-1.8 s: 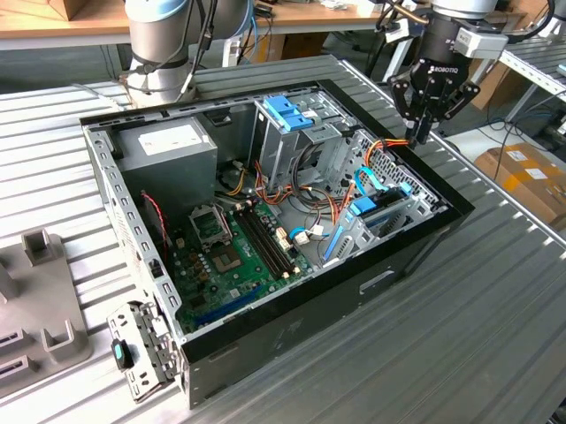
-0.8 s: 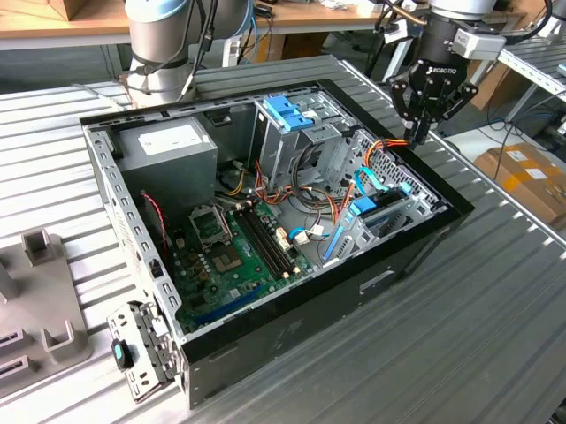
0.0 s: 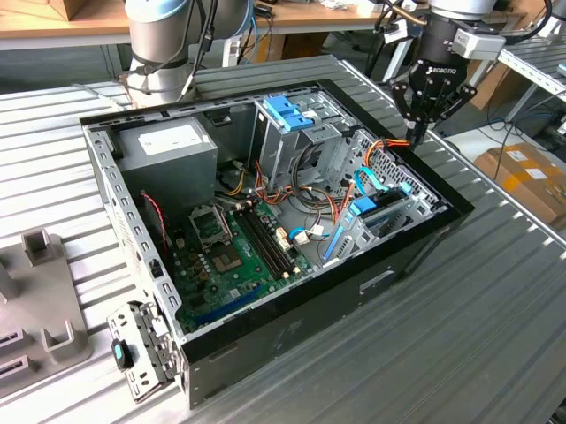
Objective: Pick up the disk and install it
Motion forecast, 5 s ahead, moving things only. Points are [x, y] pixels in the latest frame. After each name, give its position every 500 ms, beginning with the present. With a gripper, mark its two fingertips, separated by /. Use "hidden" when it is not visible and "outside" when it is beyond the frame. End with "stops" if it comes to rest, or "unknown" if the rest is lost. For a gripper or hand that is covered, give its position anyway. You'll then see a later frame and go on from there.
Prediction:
black SATA power connector with coloured wires: [412, 145] [412, 144] [413, 143] [410, 144] [406, 147] [400, 149] [394, 152] [389, 155] stops
gripper: [412, 138]/[417, 139] [412, 139]/[416, 139] [413, 137]/[417, 137] [412, 138]/[416, 138] [407, 140]/[411, 140] [401, 144]/[405, 144] [392, 147]/[397, 147] [389, 149]/[393, 149] stops

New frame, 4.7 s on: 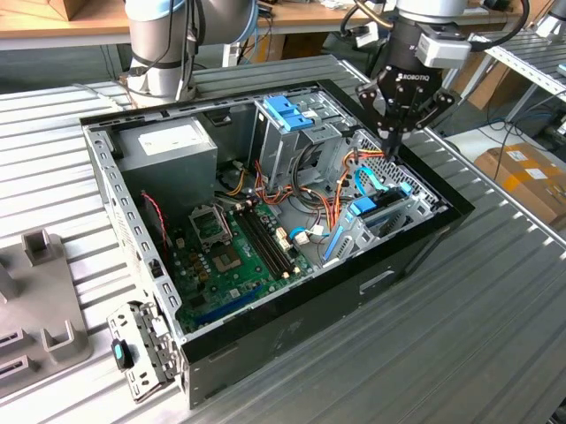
black SATA power connector with coloured wires: [387, 155] [385, 156] [383, 156] [381, 157] [379, 157] stops
gripper: [388, 149]/[392, 150] [387, 150]/[391, 151] [385, 152]/[389, 152] [383, 153]/[388, 154] stops

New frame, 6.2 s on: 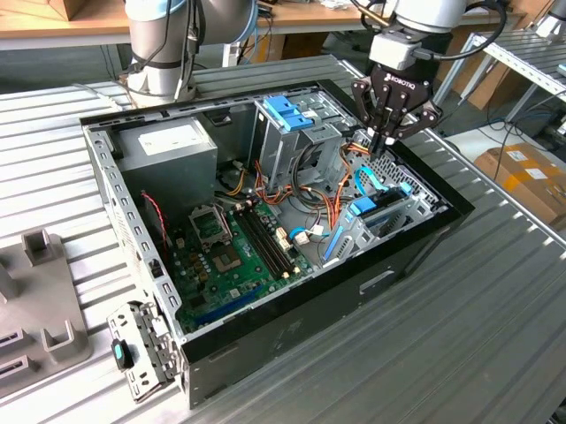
black SATA power connector with coloured wires: [371, 155] [371, 155] [371, 155] [371, 155] [370, 155] [370, 155] [372, 157] [375, 160] [379, 162] stops
gripper: [376, 150]/[380, 152] [376, 150]/[380, 152] [375, 151]/[379, 154] [375, 152]/[378, 154] [374, 151]/[377, 153] [374, 151]/[378, 153] [376, 153]/[380, 155] [381, 157]/[384, 159] [385, 158]/[388, 160] stops

